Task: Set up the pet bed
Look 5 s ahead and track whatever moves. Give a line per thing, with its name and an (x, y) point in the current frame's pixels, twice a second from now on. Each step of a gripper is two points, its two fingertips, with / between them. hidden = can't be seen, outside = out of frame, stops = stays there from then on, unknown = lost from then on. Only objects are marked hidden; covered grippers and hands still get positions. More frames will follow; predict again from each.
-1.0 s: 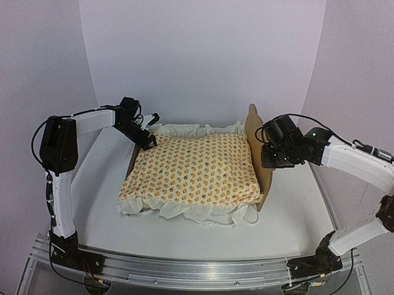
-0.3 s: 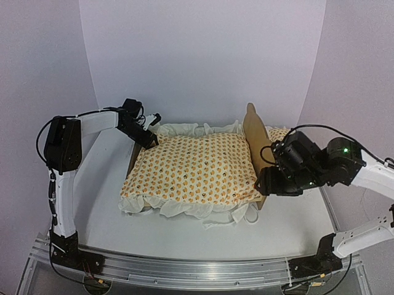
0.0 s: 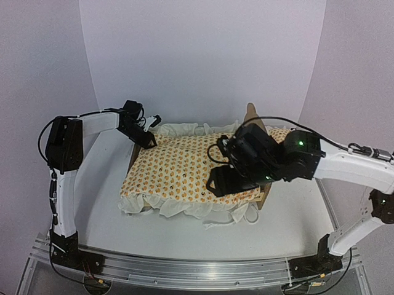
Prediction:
small orange-patterned ruffled pillow: (284, 144) (284, 144) (284, 144) (284, 144) (284, 144) (284, 144) (284, 145) (284, 145) (294, 117) (279, 58) (232, 113)
robot's left gripper: (151, 144)/(155, 147) (153, 143)/(153, 143) (152, 138)/(152, 138) (151, 137)/(151, 137) (148, 131)/(149, 131) (140, 133)/(148, 136) (135, 108)/(148, 115) (120, 141)/(132, 147) (122, 140)/(133, 147) (120, 136)/(131, 141) (117, 138)/(129, 142)
robot's right gripper: (208, 185)/(227, 182) (206, 125)/(224, 127) (220, 139)/(237, 140) (229, 131)/(229, 131) (226, 119)/(226, 119) (221, 117)/(234, 117) (275, 59)/(291, 65) (279, 131)/(294, 135) (289, 141)/(289, 141) (291, 60)/(291, 60) (230, 106)/(230, 106)

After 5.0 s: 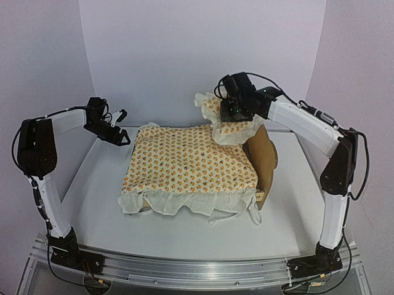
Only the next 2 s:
small orange-patterned ruffled pillow: (229, 117) (236, 144) stops
robot's left gripper: (117, 139)/(129, 143) (117, 139)/(129, 142) (118, 138)/(130, 142) (104, 121)/(120, 125) (82, 166)/(103, 165)
robot's right gripper: (230, 113)/(231, 113) (240, 141)/(241, 141) (229, 137)/(249, 141) (266, 79)/(288, 86) (288, 183)/(309, 184)

